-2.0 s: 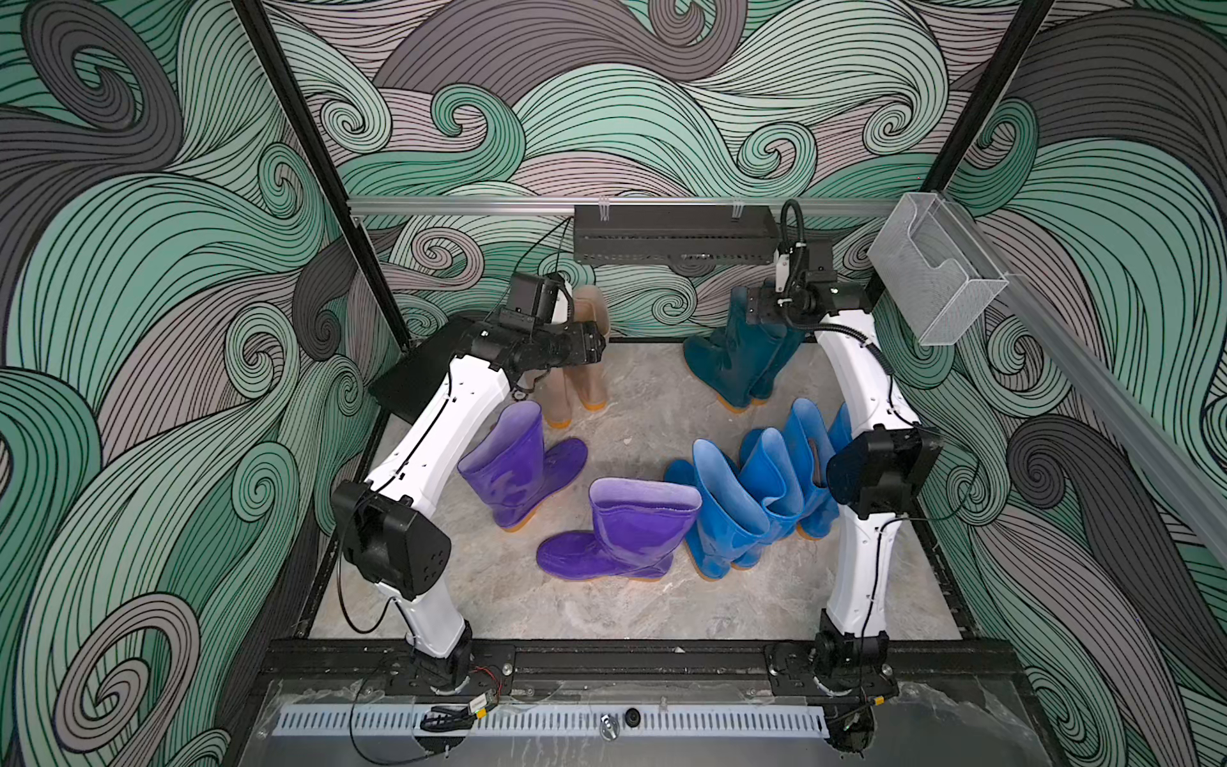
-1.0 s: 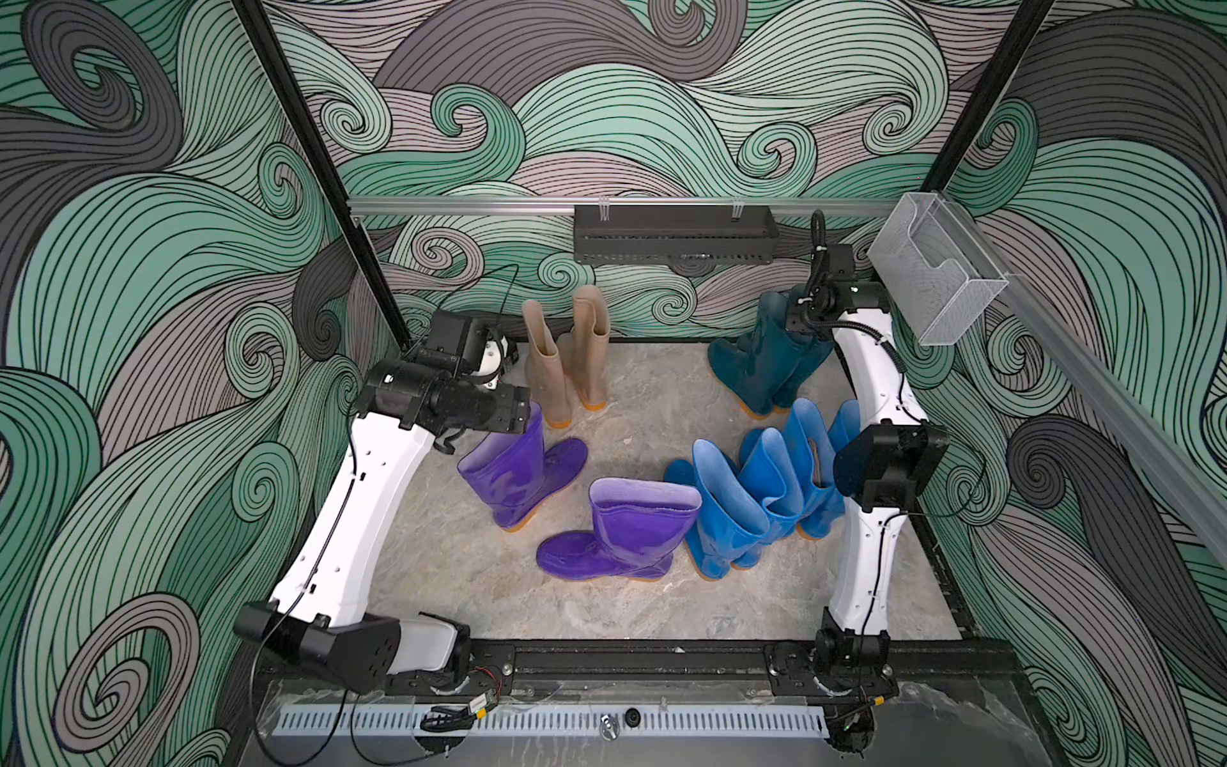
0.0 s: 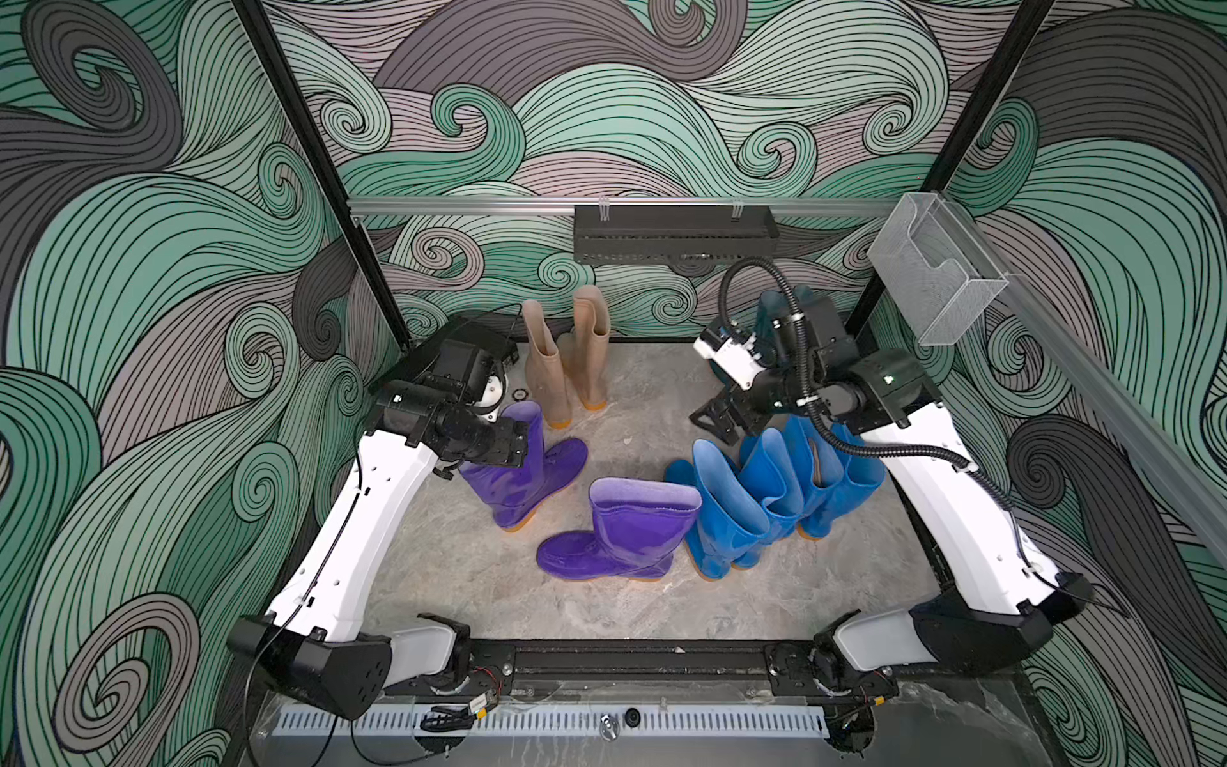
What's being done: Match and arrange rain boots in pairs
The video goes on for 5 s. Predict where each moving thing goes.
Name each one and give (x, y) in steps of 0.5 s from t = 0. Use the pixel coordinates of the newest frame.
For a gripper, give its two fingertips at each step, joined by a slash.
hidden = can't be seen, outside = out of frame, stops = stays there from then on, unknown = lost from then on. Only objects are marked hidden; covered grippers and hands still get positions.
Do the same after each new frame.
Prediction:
purple rain boot: (520, 468) (520, 468) (520, 468) (520, 468) (520, 468) (521, 468) (523, 468) (566, 447) (612, 425) (656, 403) (664, 389)
purple rain boot: (625, 531) (625, 527) (626, 496) (641, 456) (682, 397) (697, 378) (705, 369) stops
robot's left gripper: (480, 448)/(527, 452) (480, 449)/(526, 452) (475, 445)/(522, 449) (466, 443)/(512, 449) (463, 438)/(512, 446) (465, 441)/(515, 451) (510, 454)/(512, 454) (573, 432)/(574, 431) (625, 395)/(626, 395) (660, 362)/(661, 361) (674, 346)/(675, 346)
robot's right gripper: (694, 419)/(726, 382) (636, 504)/(646, 450) (621, 494)/(622, 489) (648, 412)/(650, 410) (700, 358)/(702, 357) (701, 341)/(702, 340) (697, 319)/(735, 315) (722, 291)/(775, 285) (750, 344)/(807, 334) (772, 352)/(830, 344) (808, 384)/(869, 386)

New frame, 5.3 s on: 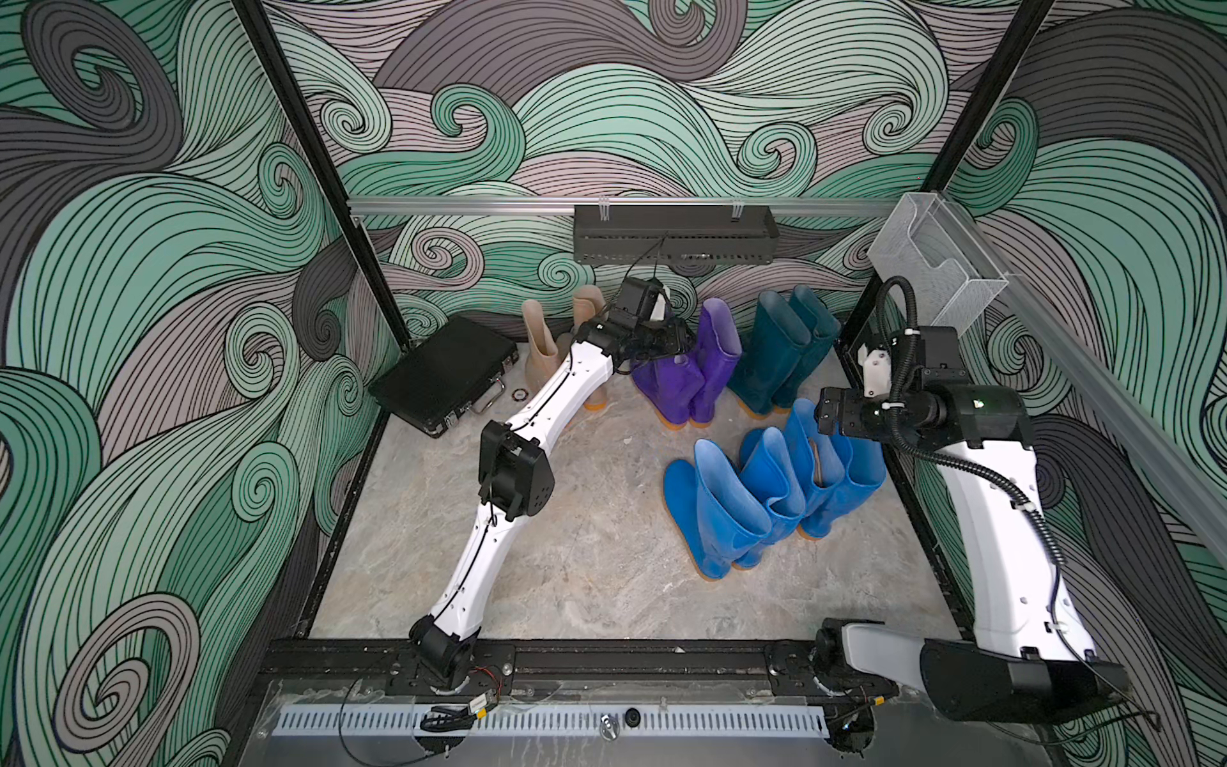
blue rain boot: (717, 510) (717, 510) (717, 510) (720, 513) (708, 505) (665, 506) (604, 516) (558, 508) (567, 510) (587, 508) (587, 508)
blue rain boot: (765, 493) (765, 493) (765, 493) (768, 494) (754, 500) (711, 505) (650, 510) (629, 512) stops
blue rain boot: (803, 464) (803, 464) (803, 464) (795, 464) (777, 468) (734, 471) (677, 472) stops
blue rain boot: (844, 470) (844, 470) (840, 470) (826, 473) (807, 476) (769, 477) (719, 477) stops
robot's left gripper: (675, 343)/(696, 338) (646, 328)/(693, 329) (669, 439)/(717, 456) (725, 444)/(772, 465) (753, 452)/(765, 457) (707, 441)/(708, 441) (646, 452)/(651, 453) (582, 401)/(622, 414) (455, 400)/(505, 401) (427, 478)/(473, 467) (444, 459)/(486, 452)
robot's right gripper: (817, 415)/(877, 423) (811, 439)/(869, 450) (798, 442)/(851, 453) (786, 453)/(819, 458) (776, 458)/(779, 459) (731, 452)/(733, 453) (673, 443)/(694, 451) (727, 400)/(775, 402) (781, 412)/(833, 419) (794, 458)/(845, 471) (781, 446)/(828, 455)

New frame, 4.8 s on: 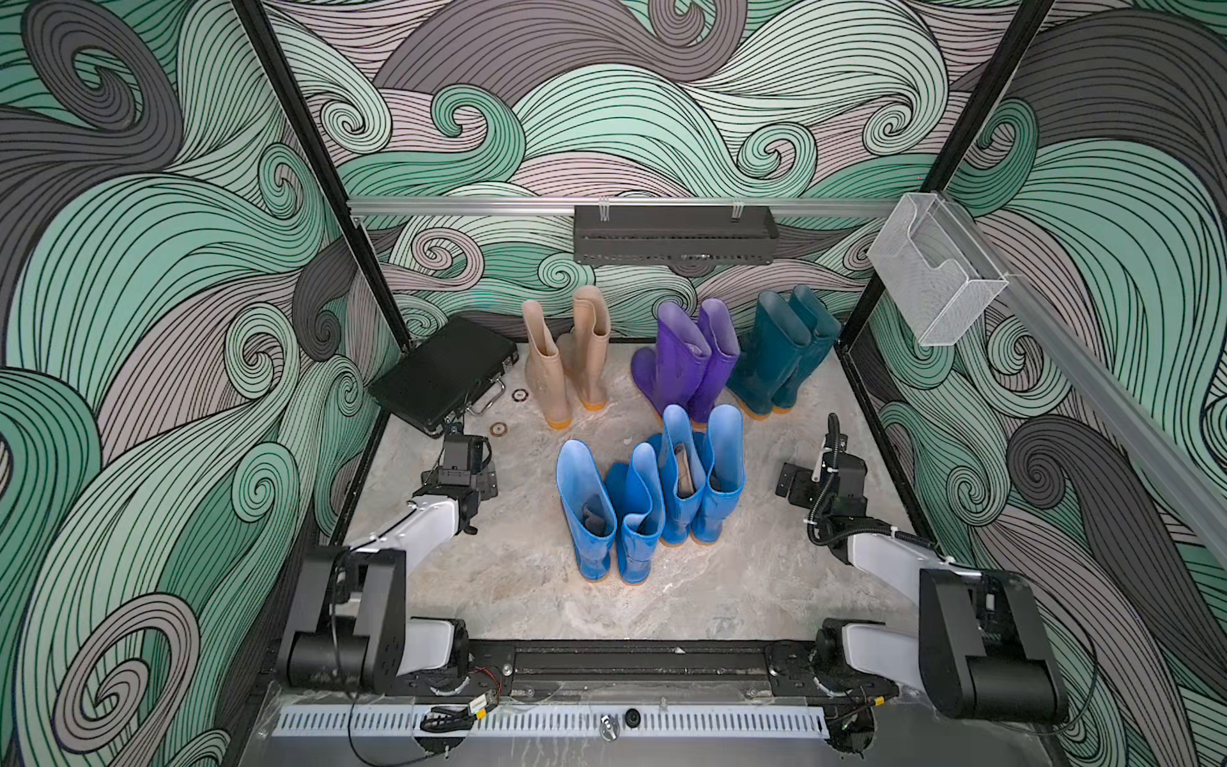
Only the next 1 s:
robot's left gripper: (437, 482)/(480, 475) (449, 453)/(491, 448) (449, 449)/(492, 444)
robot's right gripper: (784, 469)/(832, 481) (762, 445)/(807, 448) (759, 438)/(804, 439)

